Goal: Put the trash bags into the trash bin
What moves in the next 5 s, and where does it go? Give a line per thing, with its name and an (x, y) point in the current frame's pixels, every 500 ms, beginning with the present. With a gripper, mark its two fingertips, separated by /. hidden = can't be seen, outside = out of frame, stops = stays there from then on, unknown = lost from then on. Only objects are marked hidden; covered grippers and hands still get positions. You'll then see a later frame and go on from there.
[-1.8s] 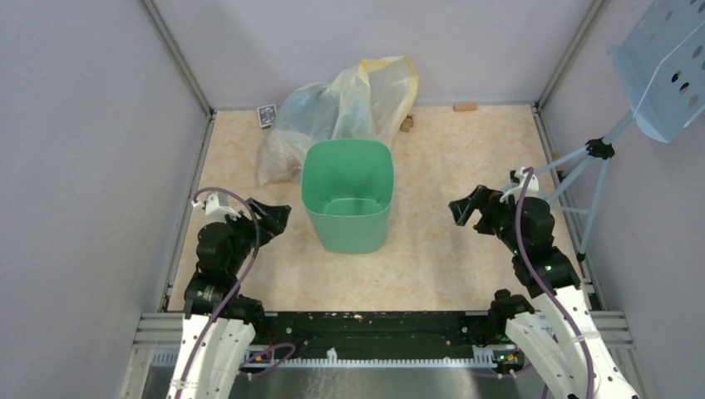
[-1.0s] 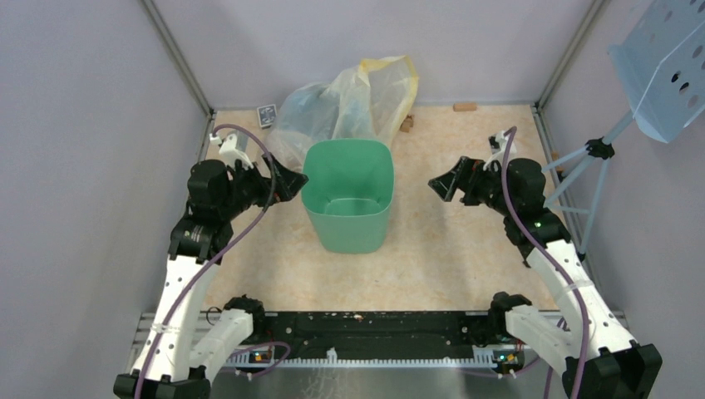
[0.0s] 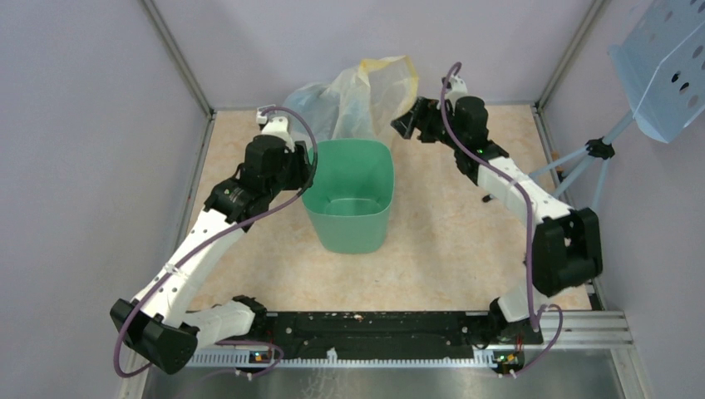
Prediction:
green trash bin: (348, 195) (347, 195) (327, 202) (325, 201) (324, 171) (313, 162) (301, 171) stops
translucent bag with yellow rim: (337, 119) (336, 119) (358, 119) (399, 137) (415, 153) (415, 161) (418, 165) (420, 166) (429, 163) (433, 161) (447, 145)
robot's left gripper: (292, 169)/(313, 168) (304, 171)/(308, 171) (286, 175)/(286, 175) (278, 177)/(278, 177) (291, 154)/(291, 154) (268, 137)/(268, 137) (252, 136)/(267, 135) (264, 135)/(290, 134) (272, 140)/(298, 140) (240, 155)/(270, 150) (216, 166)/(248, 157)
robot's right gripper: (392, 123)/(412, 124) (354, 108)/(368, 108) (385, 100)/(385, 100) (437, 105)/(437, 105) (437, 152)/(437, 152) (428, 161)/(436, 159) (446, 161)/(479, 162) (469, 150)/(501, 152) (406, 198)/(406, 198) (375, 228)/(375, 228) (363, 176)/(363, 176)

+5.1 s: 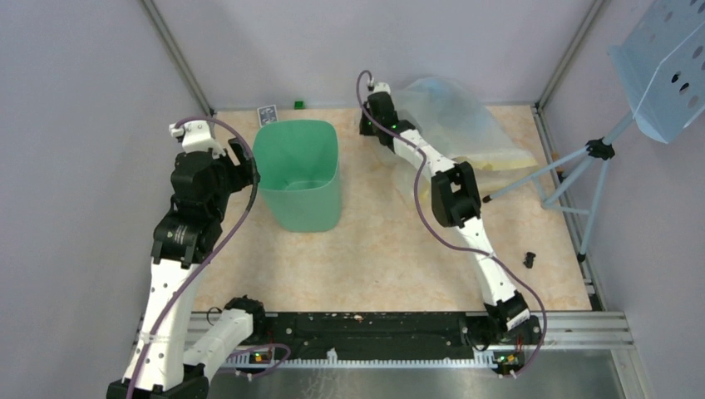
green trash bin: (297, 174) (297, 174) (297, 174) (295, 167) (290, 162) stops
translucent bag with yellow rim: (453, 139) (444, 140) (441, 140) stops
robot's left gripper: (219, 165)/(251, 156) (232, 167)/(266, 159) (241, 164)/(265, 160) (250, 155)/(250, 155) (237, 137)/(267, 131) (321, 115)/(352, 129) (402, 156)/(424, 183) (424, 171)/(424, 171) (424, 161)/(424, 161) (413, 166)/(413, 166) (410, 164)/(410, 164)
robot's right gripper: (360, 126)/(360, 126) (355, 123)/(368, 119) (396, 167)/(411, 161) (427, 214)/(441, 212) (441, 217)/(455, 220) (447, 211)/(459, 216) (454, 204)/(462, 211) (449, 210)/(453, 215) (433, 201)/(433, 201) (428, 154)/(428, 161) (443, 141)/(442, 162)

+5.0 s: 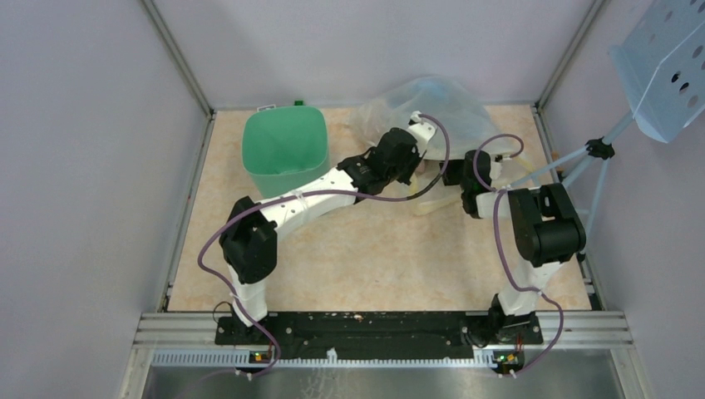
black trash bag: hidden hidden (433, 173) (447, 184) (457, 214) (431, 230) (390, 235) (399, 237) (410, 240) (419, 244) (417, 245)
robot's left gripper: (411, 164)/(411, 164) (403, 161)/(403, 161) (407, 163)/(407, 163) (415, 166)/(415, 166) (417, 166)/(424, 169) (400, 147)/(424, 162) (351, 185)/(375, 202) (347, 220)/(369, 236) (363, 222)/(384, 236) (360, 244)/(381, 252) (374, 241)/(381, 244)
robot's right gripper: (443, 141)/(442, 162) (439, 150)/(439, 150) (438, 174)/(438, 174) (452, 185)/(452, 185) (471, 169)/(471, 169) (442, 205)/(442, 205) (405, 199)/(405, 199) (415, 221)/(431, 222) (434, 231)/(454, 235) (455, 226)/(469, 230) (409, 256)/(423, 255)

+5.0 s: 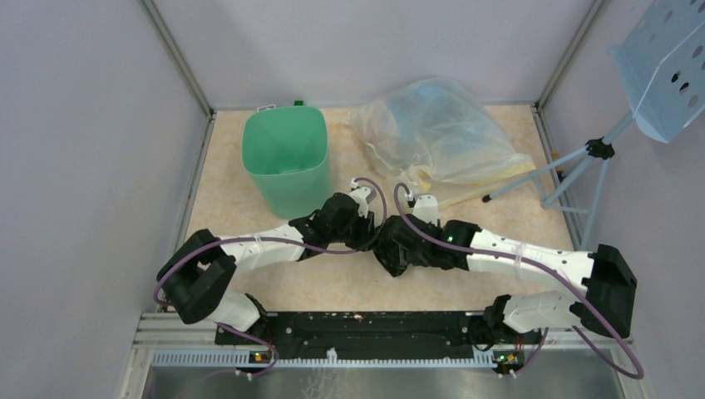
black trash bag: (416, 245) (414, 245) (401, 245) (388, 240) (387, 232) (399, 224) (432, 240) (419, 236) (409, 230) (398, 231) (383, 237)
robot's left gripper: (376, 241)/(380, 243) (377, 248)/(377, 248) (359, 248)/(359, 248) (328, 236)/(328, 236) (325, 236)/(325, 236) (341, 230)/(348, 232) (340, 222)/(362, 235) (371, 238)/(389, 260) (375, 243)/(375, 243) (373, 221)/(373, 221) (367, 217)/(367, 217)
robot's right gripper: (405, 253)/(421, 251) (411, 244)/(424, 245) (447, 237)/(447, 237) (440, 241)/(440, 241) (445, 220)/(445, 220) (426, 195)/(426, 195) (413, 196)/(413, 196) (394, 187)/(394, 187) (392, 183)/(392, 183) (399, 191)/(425, 186) (416, 213)/(419, 212)

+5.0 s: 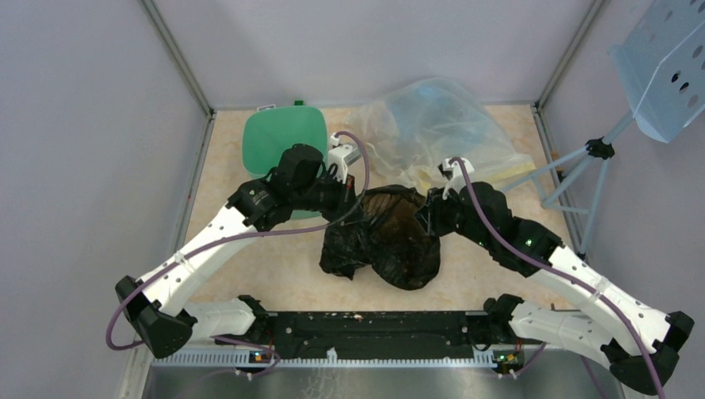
black trash bag: (383, 237) (379, 239) (377, 239) (382, 236) (388, 224) (406, 224) (412, 213) (410, 222) (404, 225) (393, 217) (382, 203)
robot's left gripper: (367, 217)/(367, 217) (371, 224)/(371, 224) (381, 221)/(381, 221) (399, 206)/(399, 206) (375, 185)/(375, 185) (375, 205)/(375, 205) (346, 190)/(346, 190) (352, 199)/(352, 199) (362, 193)/(362, 193) (369, 186)/(369, 186) (373, 134)/(373, 134)
robot's right gripper: (416, 212)/(422, 210) (386, 243)/(386, 243) (368, 243)/(368, 243) (362, 252)/(362, 252) (374, 242)/(374, 242) (422, 202)/(422, 202) (437, 210)/(437, 210) (406, 214)/(406, 214) (377, 216)/(381, 214) (350, 216)/(358, 211) (352, 228)/(361, 223)

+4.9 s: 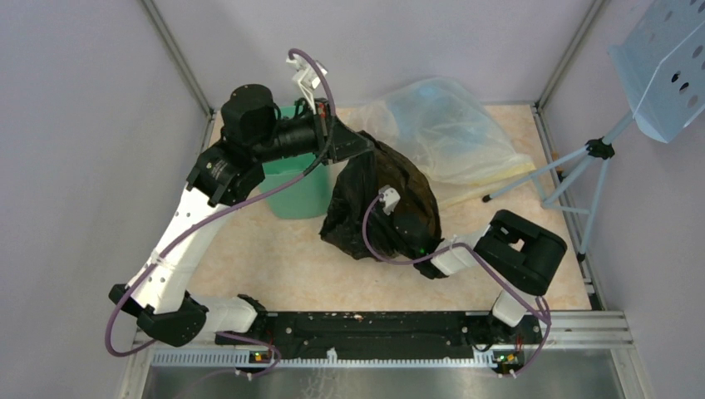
black trash bag: (382, 203) (383, 205) (403, 205) (404, 216) (394, 221) (387, 221) (383, 217) (377, 223) (375, 224) stops
robot's left gripper: (374, 144)/(374, 144) (369, 160)/(369, 160) (359, 167)/(359, 167) (355, 160)/(355, 160) (354, 154)/(354, 154) (354, 154)/(354, 154) (338, 156)/(339, 156) (300, 177)/(326, 186) (340, 227)/(340, 227) (363, 238)/(363, 238) (386, 246)/(386, 246)
robot's right gripper: (349, 227)/(357, 222) (366, 214)/(380, 207) (374, 212)/(390, 209) (375, 214)/(387, 210) (414, 184)/(434, 176) (401, 231)/(412, 224) (402, 211)/(402, 211) (396, 199)/(396, 199) (382, 190)/(382, 190) (374, 190)/(374, 190) (373, 187)/(373, 187)

